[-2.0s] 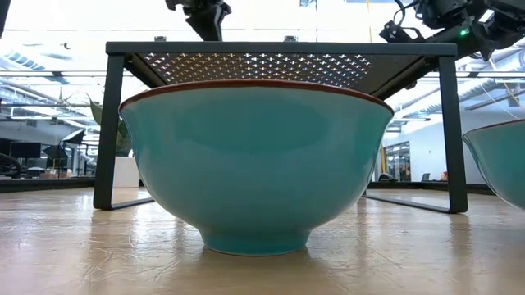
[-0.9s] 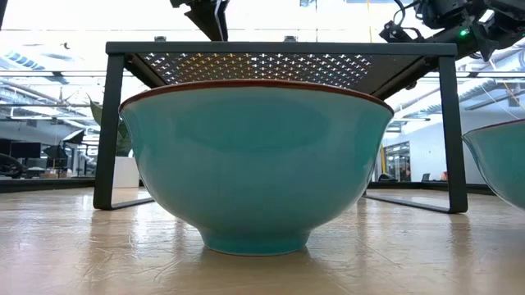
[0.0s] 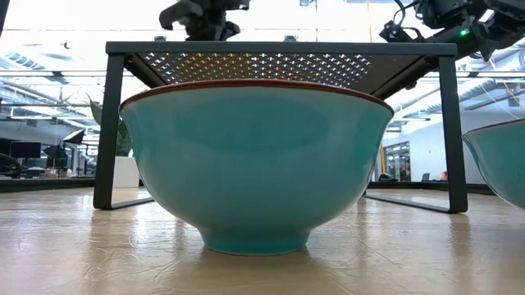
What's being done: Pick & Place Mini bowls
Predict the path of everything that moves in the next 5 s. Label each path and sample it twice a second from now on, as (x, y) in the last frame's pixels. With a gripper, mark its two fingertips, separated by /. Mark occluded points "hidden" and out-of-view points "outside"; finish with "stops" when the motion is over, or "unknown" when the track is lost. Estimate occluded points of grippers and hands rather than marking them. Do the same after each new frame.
robot's left gripper: (225, 77)/(225, 77) (220, 89)/(219, 89) (237, 89)/(237, 89) (228, 94)/(228, 94) (225, 63)/(225, 63) (204, 29)/(204, 29) (189, 37)/(189, 36) (195, 60)/(197, 60) (195, 66)/(198, 66) stops
robot's right gripper: (352, 93)/(358, 95) (352, 93)/(358, 95) (352, 93)/(358, 95) (352, 93)/(358, 95) (352, 93)/(358, 95) (352, 94)/(358, 96) (305, 100)/(312, 104) (291, 161)/(298, 162) (293, 180)/(300, 181) (296, 182)/(297, 182) (290, 165)/(290, 165)

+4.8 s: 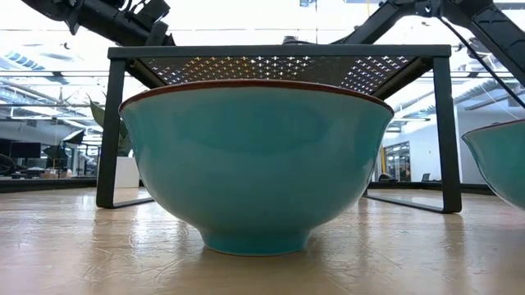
yellow mini bowl: (213, 66) (213, 66) (213, 66) (213, 66) (221, 62) (219, 53) (218, 36) (218, 12) (217, 22) (210, 44) (206, 62)
robot's left gripper: (195, 66)/(198, 66) (195, 66)/(198, 66) (211, 82)/(217, 81) (215, 72)/(229, 74) (217, 70)/(227, 71) (207, 63)/(207, 63) (208, 34)/(208, 34) (226, 14)/(227, 13) (228, 66)/(228, 66) (221, 83)/(221, 82) (210, 83)/(215, 77)
robot's right gripper: (294, 179)/(294, 179) (288, 125)/(288, 125) (264, 73)/(264, 73) (257, 68)/(257, 68) (244, 59)/(244, 59) (250, 64)/(254, 62) (258, 48)/(264, 45) (297, 31)/(301, 33) (308, 21)/(311, 24) stops

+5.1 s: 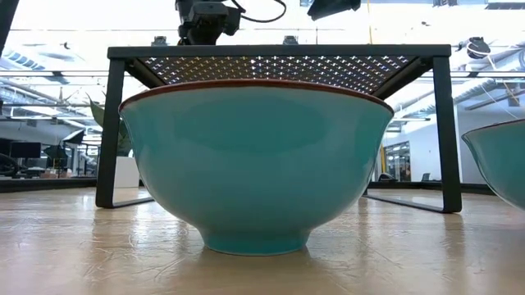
robot's left gripper: (206, 83)/(212, 77) (185, 29)/(190, 11) outside (134, 14)/outside (118, 43)/(96, 19) (128, 55)/(108, 30) (133, 85)/(118, 62) stops
robot's right gripper: (309, 21)/(312, 25) (310, 12)/(312, 18) outside outside outside outside outside outside outside outside outside

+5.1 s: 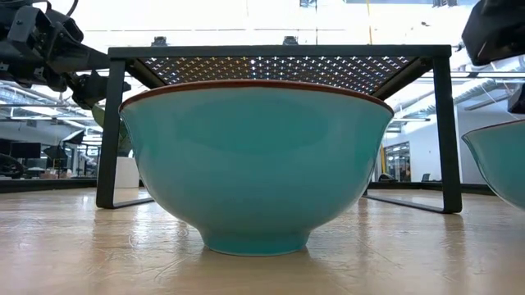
teal bowl with brown rim: (523, 170) (523, 152) hidden hidden hidden hidden hidden hidden (355, 6) (364, 23) (359, 33)
robot's right gripper: outside outside outside outside outside outside outside outside (361, 17)/(361, 17) (366, 43)/(366, 43) (360, 52)/(360, 53)

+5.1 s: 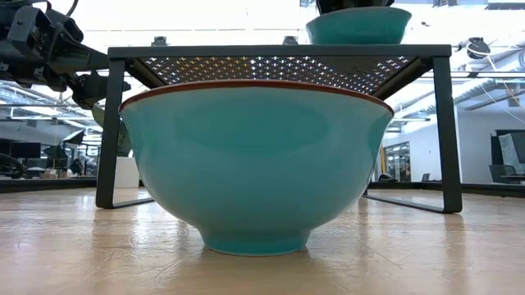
robot's left gripper: (132, 85)/(119, 64) (132, 85)/(119, 64) (132, 85)/(119, 64) (132, 85)/(119, 64) (132, 85)/(119, 64) (132, 72)/(116, 40) (130, 78)/(115, 41) (121, 7)/outside outside outside outside
robot's right gripper: (360, 50)/(360, 51) (357, 47)/(358, 52) (359, 32)/(362, 50) outside/(380, 4) outside outside outside outside outside outside outside

